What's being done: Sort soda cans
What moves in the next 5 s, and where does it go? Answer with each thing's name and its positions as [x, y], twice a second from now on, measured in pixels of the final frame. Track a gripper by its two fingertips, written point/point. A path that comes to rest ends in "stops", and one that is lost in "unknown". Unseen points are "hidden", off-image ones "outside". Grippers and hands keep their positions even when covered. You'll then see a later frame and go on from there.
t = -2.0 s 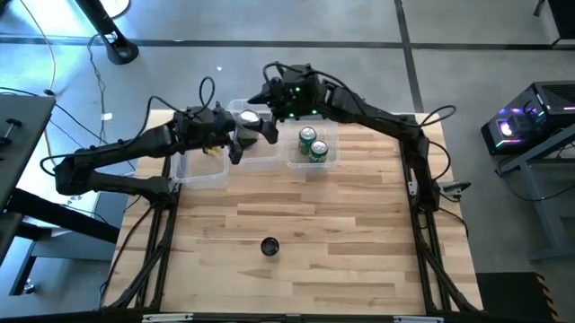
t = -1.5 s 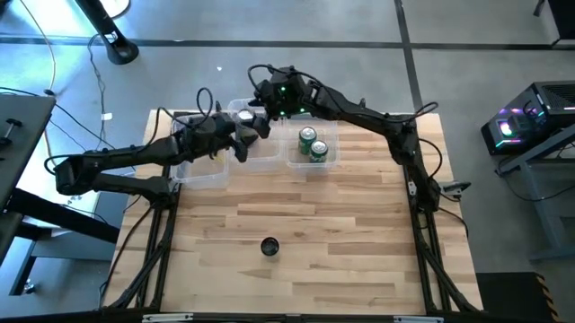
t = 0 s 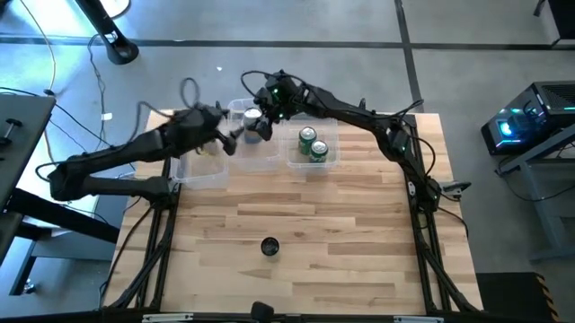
silver soda can: [252, 126] [256, 136] [260, 147] [257, 159] [250, 160] [253, 162] stops
silver soda can: hidden [250, 129] [255, 131] [255, 141] [252, 143] hidden hidden hidden hidden [262, 142] [262, 142]
clear plastic bin: [255, 135] [257, 134] [260, 137] [257, 145] [254, 147] [260, 151] stops
robot's left gripper: [232, 112]/[246, 128] [202, 108]/[220, 118] [208, 116]/[225, 125] [208, 116]/[224, 125] [208, 114]/[225, 122] [208, 113]/[225, 121] [208, 113]/[225, 121] [208, 113]/[225, 122] [208, 112]/[224, 120] [225, 123]/[236, 139] [266, 173]/[262, 199]
robot's right gripper: [249, 127]/[254, 115] [254, 139]/[261, 128] [256, 152]/[262, 140] [261, 164]/[266, 152] [246, 167]/[251, 155] [246, 165]/[253, 153] [248, 162]/[254, 150] [247, 163]/[256, 147] [244, 151]/[252, 134] [263, 131]/[270, 112] [299, 130]/[309, 108]

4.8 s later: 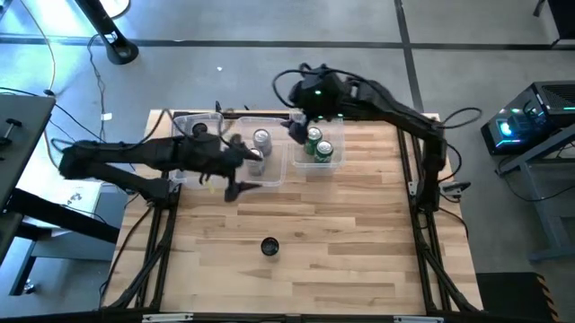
slim can with black top: [270, 249] [270, 249] [270, 249] [261, 230] [251, 211] [243, 196] hidden [208, 155] stops
robot's left gripper: [261, 158]/[261, 182] [269, 197]/[266, 224] [273, 232]/[269, 258] [274, 235]/[271, 259] [272, 241]/[271, 257] [227, 171]/[236, 185] [195, 131]/[208, 139] [200, 149]/[212, 155] [200, 148]/[213, 152] [197, 146]/[218, 153] [198, 123]/[218, 129]
robot's right gripper: [281, 123]/[291, 103] [310, 142]/[316, 117] [315, 145]/[320, 120] [316, 147]/[322, 122] [317, 148]/[322, 122] [326, 132]/[333, 106] [324, 127]/[335, 102] stops

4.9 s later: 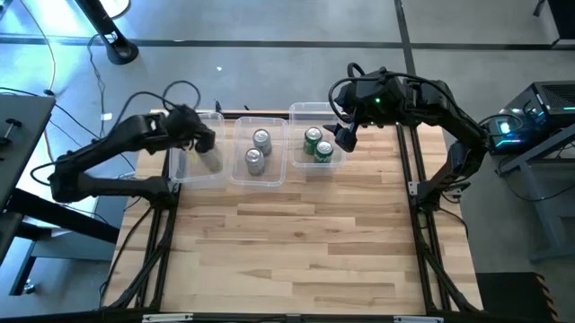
robot's left gripper: [188, 130]/[210, 135] [274, 133]/[278, 142] [267, 165]/[267, 165] [245, 172]/[245, 172] [232, 178]/[232, 178] stops
robot's right gripper: [324, 127]/[335, 103] [338, 135]/[347, 116] [365, 162]/[365, 162] [333, 172]/[333, 172] [333, 162]/[333, 162] [331, 172]/[331, 172] [337, 164]/[337, 164] [348, 177]/[348, 177] [347, 183]/[347, 183] [353, 189]/[353, 189] [365, 173]/[365, 173]

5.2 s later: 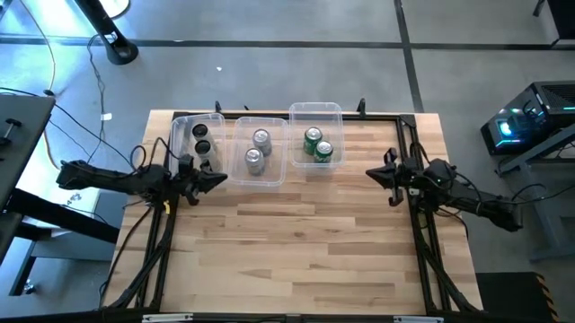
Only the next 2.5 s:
robot's left gripper: [228, 178]/[228, 178] [213, 169]/[213, 169] [226, 185]/[226, 185] stops

